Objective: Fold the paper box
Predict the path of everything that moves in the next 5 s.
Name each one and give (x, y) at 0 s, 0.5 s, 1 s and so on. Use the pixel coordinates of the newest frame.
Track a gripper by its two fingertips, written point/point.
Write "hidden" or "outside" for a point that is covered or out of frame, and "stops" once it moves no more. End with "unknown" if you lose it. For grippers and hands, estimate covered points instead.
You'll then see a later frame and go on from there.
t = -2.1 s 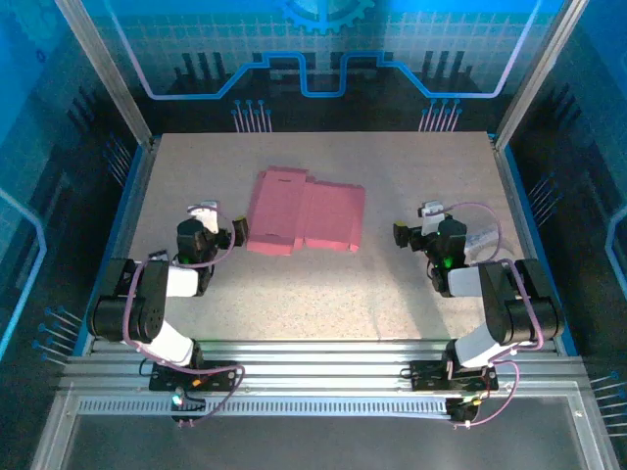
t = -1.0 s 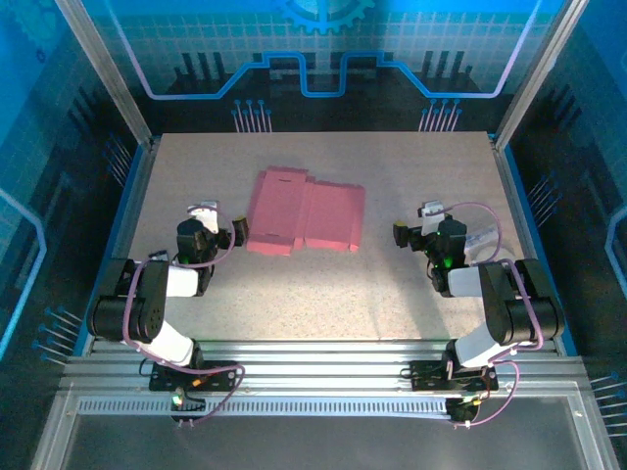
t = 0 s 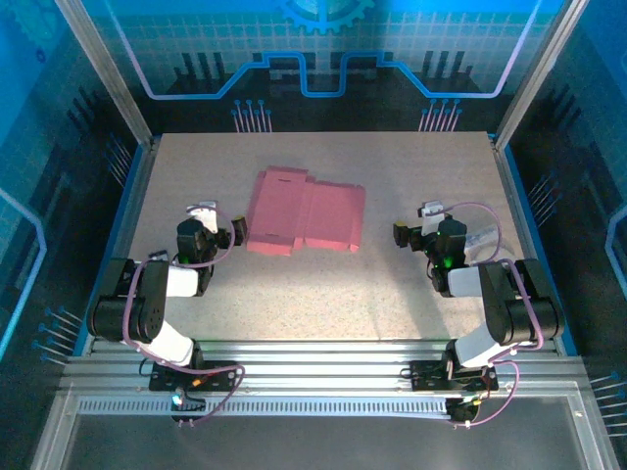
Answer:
pink and white paper box: (304, 211) (304, 211) (304, 211) (304, 211) (304, 211) (304, 211) (304, 211) (304, 211) (304, 212) (304, 215) (313, 235)
robot's left gripper: (207, 217)/(239, 217) (203, 210)/(237, 211) (216, 234)/(245, 226) (225, 261)/(250, 246) (231, 269)/(255, 252) (234, 278)/(256, 258) (239, 278)/(260, 258) (242, 279)/(263, 259) (245, 277)/(264, 256) (247, 282)/(266, 260) (255, 284)/(274, 262)
robot's right gripper: (400, 222)/(432, 215) (405, 215)/(439, 208) (393, 220)/(426, 211) (354, 224)/(388, 220) (314, 221)/(346, 217) (327, 220)/(357, 222) (332, 240)/(362, 241) (327, 256)/(358, 253) (329, 206)/(359, 205) (327, 208)/(356, 210) (341, 238)/(372, 242)

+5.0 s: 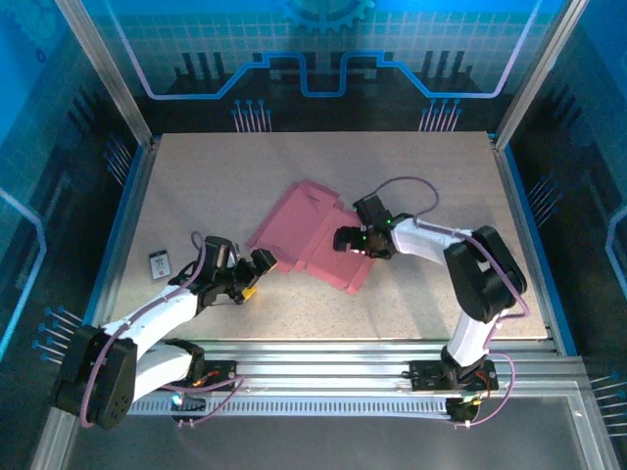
pink and white paper box: (313, 236) (307, 254) (306, 258) (307, 261) (307, 265) stops
robot's left gripper: (256, 286)/(275, 264) (247, 276)/(270, 254) (238, 278)/(265, 258) (242, 278)/(268, 260) (243, 267)/(266, 255) (242, 265)/(265, 253) (236, 269)/(262, 258) (238, 269)/(261, 259) (247, 259)/(268, 248) stops
robot's right gripper: (340, 245)/(371, 250) (316, 273)/(348, 274) (338, 253)/(368, 252) (341, 272)/(371, 272) (339, 286)/(370, 285) (337, 289)/(369, 290) stops

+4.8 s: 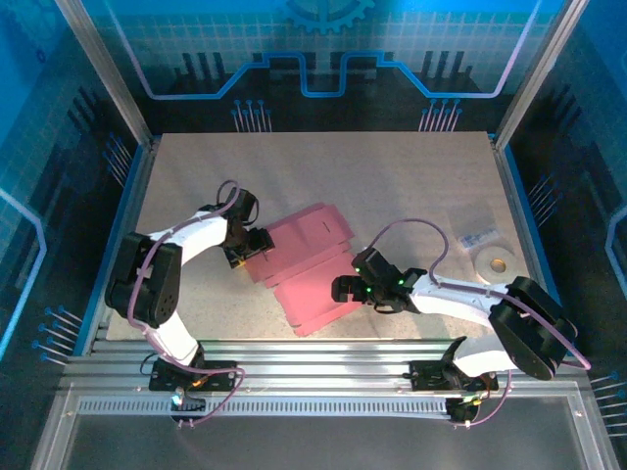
pink and white paper box: (307, 267) (307, 267) (307, 267) (307, 267) (307, 267) (307, 266) (305, 262) (298, 259) (260, 249) (252, 249) (273, 261)
robot's left gripper: (245, 261)/(267, 250) (245, 261)/(269, 251) (242, 257)/(267, 247) (244, 261)/(268, 252) (243, 262)/(266, 255) (246, 261)/(264, 255) (254, 249)/(263, 246) (257, 237)/(259, 235) (231, 222)/(233, 221) (219, 198)/(222, 197) (304, 214)/(313, 214)
robot's right gripper: (338, 290)/(370, 292) (338, 290)/(370, 292) (338, 290)/(370, 292) (338, 290)/(370, 292) (338, 290)/(370, 292) (338, 290)/(369, 292) (334, 290)/(366, 293) (331, 291)/(362, 294) (328, 279)/(355, 279) (346, 274)/(374, 277) (363, 274)/(391, 280)

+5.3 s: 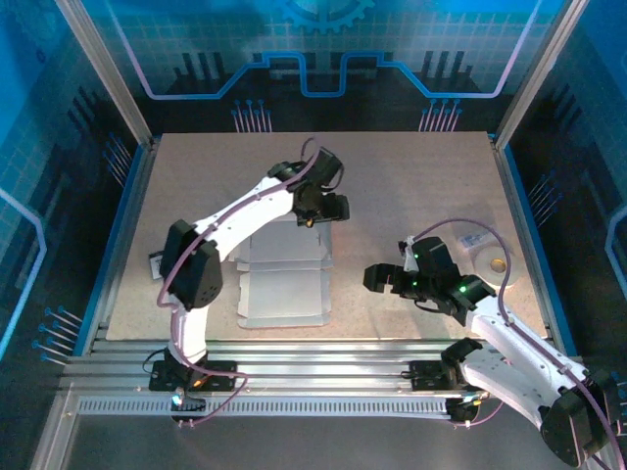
pink and white paper box: (283, 268) (283, 268) (283, 268) (287, 270) (296, 274) stops
robot's left gripper: (314, 219)/(340, 216) (262, 223)/(291, 212) (226, 248)/(252, 231) (218, 261)/(242, 240) (229, 254)/(250, 241) (237, 260)/(262, 249) (245, 279)/(274, 265) (251, 284)/(280, 270) (257, 282)/(286, 269) (266, 270)/(295, 258) (275, 272)/(303, 262)
robot's right gripper: (367, 277)/(394, 282) (337, 294)/(367, 289) (287, 292)/(316, 285) (292, 300)/(321, 294) (312, 302)/(342, 296) (311, 300)/(340, 292) (311, 306)/(340, 300) stops

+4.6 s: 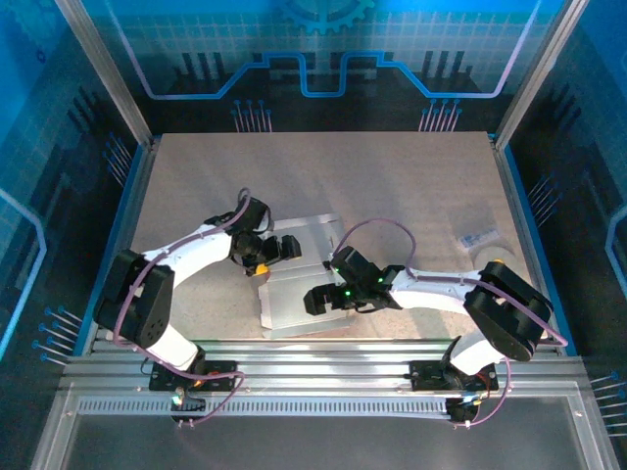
robot's left gripper: (269, 268)/(297, 257) (275, 272)/(303, 262) (273, 269)/(301, 259) (250, 235)/(279, 225) (248, 215)/(279, 209) (249, 217)/(280, 212) (252, 222)/(283, 217) (259, 219)/(289, 214) (270, 215)/(299, 210) (274, 220)/(302, 215) (266, 220)/(291, 215)

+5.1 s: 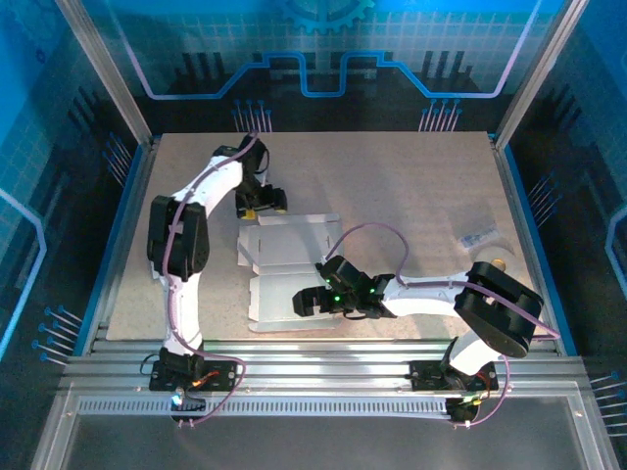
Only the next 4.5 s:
pink and white paper box: (293, 271) (293, 271) (293, 271) (293, 271) (296, 264) (316, 257) (321, 258) (324, 261) (323, 271) (322, 276)
robot's left gripper: (255, 217)/(281, 212) (231, 222)/(252, 218) (238, 235)/(252, 232) (244, 235)/(249, 234) (250, 224)/(251, 224) (265, 214)/(265, 214) (277, 221)/(277, 221) (277, 234)/(278, 234) (277, 241)/(277, 241) (277, 249)/(278, 250)
robot's right gripper: (298, 304)/(327, 300) (298, 304)/(327, 300) (298, 304)/(327, 300) (299, 304)/(327, 300) (300, 305)/(328, 300) (313, 311)/(322, 308) (314, 307)/(315, 307) (314, 307)/(315, 307) (309, 313)/(309, 313) (304, 316)/(305, 316)

